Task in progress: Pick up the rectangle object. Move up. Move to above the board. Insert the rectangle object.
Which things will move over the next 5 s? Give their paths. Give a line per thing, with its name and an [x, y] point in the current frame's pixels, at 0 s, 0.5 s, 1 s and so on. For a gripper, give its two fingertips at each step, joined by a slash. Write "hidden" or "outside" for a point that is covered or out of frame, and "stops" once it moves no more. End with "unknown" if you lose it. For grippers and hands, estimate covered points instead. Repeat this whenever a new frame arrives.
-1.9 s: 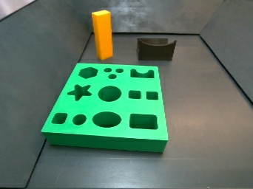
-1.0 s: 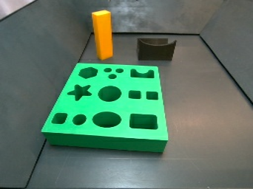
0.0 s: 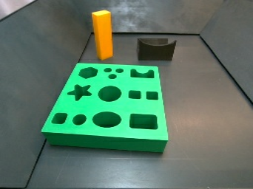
orange rectangular block: [103, 35] [103, 35] [103, 35] [103, 35] [103, 35] [102, 35] [100, 35] [99, 30] [94, 20] [82, 14] [79, 11]
gripper: outside outside outside/[91, 2] [114, 10]/[91, 15] [110, 20]/[96, 23] [107, 21]/[96, 23] [106, 20]/[96, 22] [104, 16]/[94, 18] [100, 1]/[89, 3] outside outside

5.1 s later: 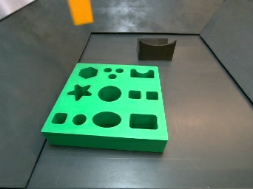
orange rectangular block: [81, 11] [94, 14] [113, 17] [115, 17] [117, 24] [137, 30] [147, 49] [152, 59] [154, 63] [155, 69] [159, 74]
gripper: outside outside outside outside outside outside [171, 28]/[143, 25] [169, 40]/[142, 38] [173, 42]/[145, 40] [174, 51]/[146, 50] [176, 52]/[149, 51]

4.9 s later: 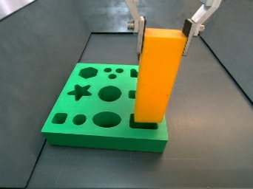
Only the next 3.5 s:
orange rectangular block: [159, 73] [157, 75] [156, 78] [158, 81] [157, 82] [155, 84] [156, 96] [157, 103]
gripper: [176, 53]/[149, 51] [173, 55]/[147, 54] [173, 58]/[146, 57] [174, 62]/[148, 60] [172, 63]/[147, 61] [170, 65]/[145, 63] [172, 74]/[148, 72] [170, 92]/[148, 91]

